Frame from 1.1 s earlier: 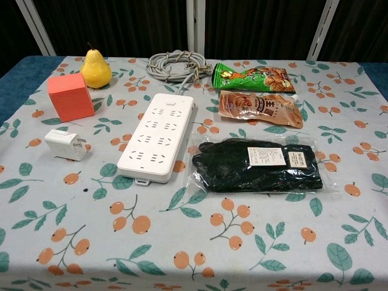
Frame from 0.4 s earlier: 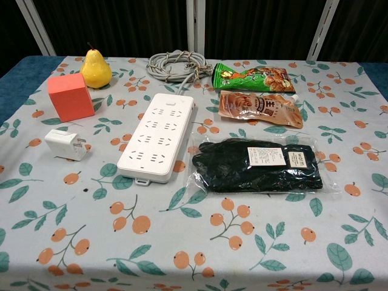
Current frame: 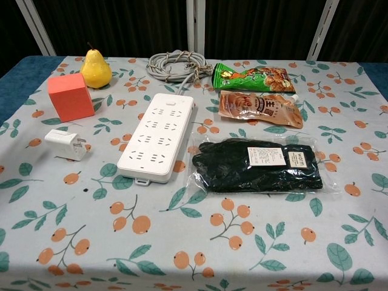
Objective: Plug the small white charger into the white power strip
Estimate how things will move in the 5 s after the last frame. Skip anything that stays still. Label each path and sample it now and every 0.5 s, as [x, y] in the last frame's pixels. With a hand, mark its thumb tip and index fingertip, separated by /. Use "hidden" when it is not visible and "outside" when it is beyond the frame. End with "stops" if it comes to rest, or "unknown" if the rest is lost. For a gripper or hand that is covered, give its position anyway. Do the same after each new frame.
small white charger: [65, 145] [65, 145] [68, 144] [86, 148] [90, 149] [90, 149] [90, 149] [91, 144] [97, 118] [123, 92] [146, 102]
left robot hand: outside [33, 135]/[35, 110] [51, 133]/[57, 110] [68, 137]/[72, 112] [61, 131]/[69, 100] [65, 166]/[100, 115] [79, 160]/[98, 134] [85, 150]/[99, 131] [93, 123]/[102, 104] [121, 96]/[131, 77] [145, 105]/[155, 88]

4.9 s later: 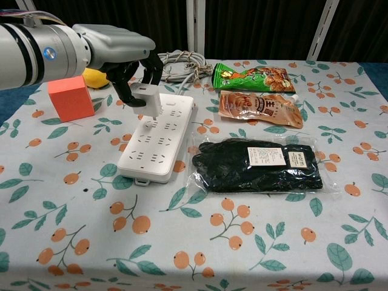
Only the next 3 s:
small white charger: [145, 100] [146, 108] [146, 109] [147, 112] [147, 113] [148, 115] [147, 116]
left robot hand: [145, 104]/[155, 86] [146, 112]/[155, 93] [146, 112]/[155, 94] [147, 116]/[156, 98] [149, 119]/[158, 101] [150, 122]/[160, 105] [149, 121]/[165, 102]

